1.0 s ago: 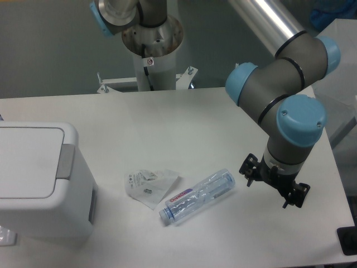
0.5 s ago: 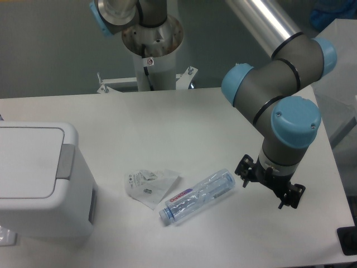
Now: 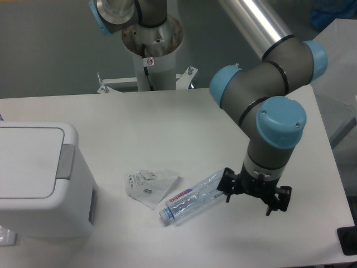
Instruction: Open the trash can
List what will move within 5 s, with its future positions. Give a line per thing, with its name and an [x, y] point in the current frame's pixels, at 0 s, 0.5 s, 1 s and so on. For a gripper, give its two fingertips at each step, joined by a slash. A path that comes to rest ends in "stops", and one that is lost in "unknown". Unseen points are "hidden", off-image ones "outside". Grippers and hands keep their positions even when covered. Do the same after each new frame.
gripper: [270, 210]/[233, 198] [237, 228]/[197, 219] [188, 229]/[145, 217] [168, 192]/[126, 181] [126, 177]/[83, 166] [112, 176]/[70, 164] [114, 177]/[71, 166] [114, 176]/[72, 166] [113, 176]/[71, 166] [140, 188]/[94, 177] [212, 199]/[172, 194]

